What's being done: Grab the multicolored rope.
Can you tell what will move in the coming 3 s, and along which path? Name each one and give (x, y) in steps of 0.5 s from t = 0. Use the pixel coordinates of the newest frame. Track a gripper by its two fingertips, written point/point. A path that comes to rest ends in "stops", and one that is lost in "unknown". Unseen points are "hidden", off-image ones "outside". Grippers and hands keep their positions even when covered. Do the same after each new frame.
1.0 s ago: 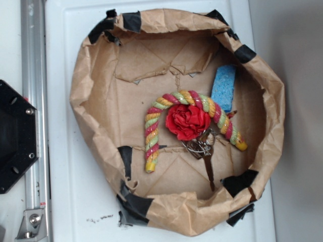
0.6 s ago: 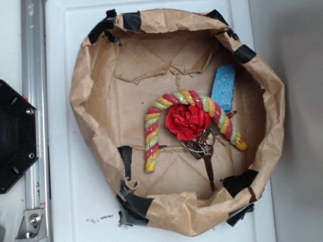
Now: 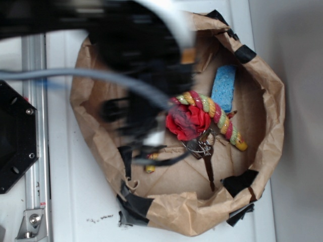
multicolored twisted rope: (190, 121) (190, 121) (190, 121) (190, 121) (190, 121) (193, 119) (197, 119)
red fabric flower: (188, 122) (188, 122) (188, 122) (188, 122) (188, 122) (194, 118) (202, 117)
black robot gripper: (134, 95)/(172, 101) (183, 102)/(223, 108) (175, 88)/(215, 92) (154, 78)/(193, 79) (147, 93)/(184, 99) (167, 98)/(196, 100) (179, 100)/(197, 99)

